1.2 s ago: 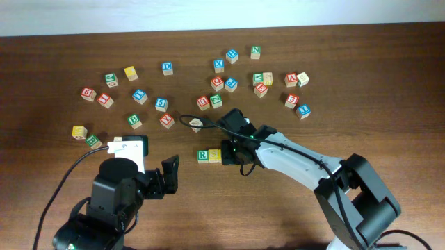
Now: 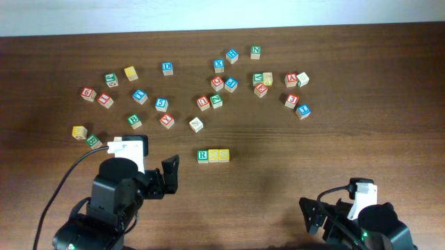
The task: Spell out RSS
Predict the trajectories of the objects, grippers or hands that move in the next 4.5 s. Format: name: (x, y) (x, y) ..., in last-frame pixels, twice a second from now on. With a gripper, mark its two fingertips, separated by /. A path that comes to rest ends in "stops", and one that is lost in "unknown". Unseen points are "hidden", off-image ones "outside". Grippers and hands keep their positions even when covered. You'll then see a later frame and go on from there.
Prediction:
robot's left gripper: (135, 158)/(175, 158) (135, 158)/(175, 158) (135, 160)/(174, 160) (135, 160)/(174, 160) (135, 161)/(174, 161) (108, 174)/(145, 166) (104, 155)/(143, 152) (109, 159)/(148, 157) stops
robot's right gripper: (301, 201)/(332, 204) (315, 169)/(355, 161) (301, 151)/(337, 142) (302, 154)/(337, 148) stops

